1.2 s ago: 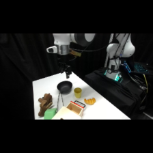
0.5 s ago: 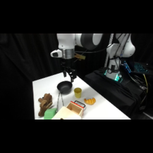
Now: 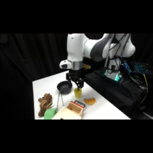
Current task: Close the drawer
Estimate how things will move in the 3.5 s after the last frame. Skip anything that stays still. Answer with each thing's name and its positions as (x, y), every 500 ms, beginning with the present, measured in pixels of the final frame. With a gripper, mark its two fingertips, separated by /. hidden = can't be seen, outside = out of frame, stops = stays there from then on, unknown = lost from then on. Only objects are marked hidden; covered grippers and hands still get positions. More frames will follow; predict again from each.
wooden drawer with red front and black handle: (75, 110) (75, 110) (75, 110) (75, 110) (73, 112) (70, 118) (68, 119) (68, 119)
black robot gripper: (70, 84)/(78, 91) (72, 92)/(81, 98) (73, 96)/(82, 101) (73, 100)/(82, 105) (69, 104)/(80, 109) (65, 109)/(76, 115) (62, 107)/(73, 112) (60, 100)/(70, 106)

